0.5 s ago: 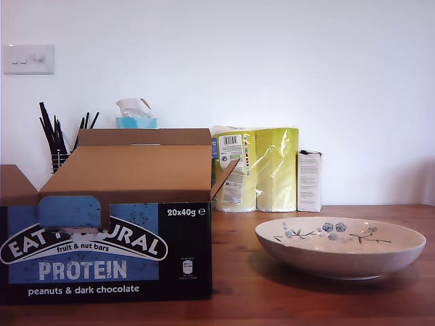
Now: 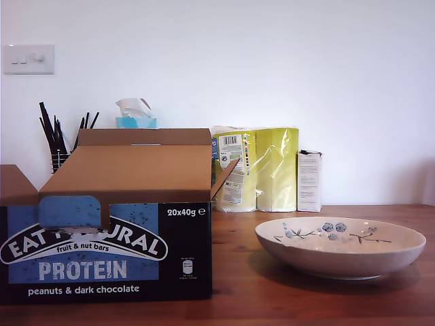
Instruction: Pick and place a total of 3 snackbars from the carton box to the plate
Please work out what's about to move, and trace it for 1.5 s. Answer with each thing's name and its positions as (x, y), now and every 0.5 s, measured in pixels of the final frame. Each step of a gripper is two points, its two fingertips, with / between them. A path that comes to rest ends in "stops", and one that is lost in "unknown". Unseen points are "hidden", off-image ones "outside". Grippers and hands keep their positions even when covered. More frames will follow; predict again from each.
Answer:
left gripper: outside outside (12, 41)/(16, 33) (97, 67)/(102, 59)

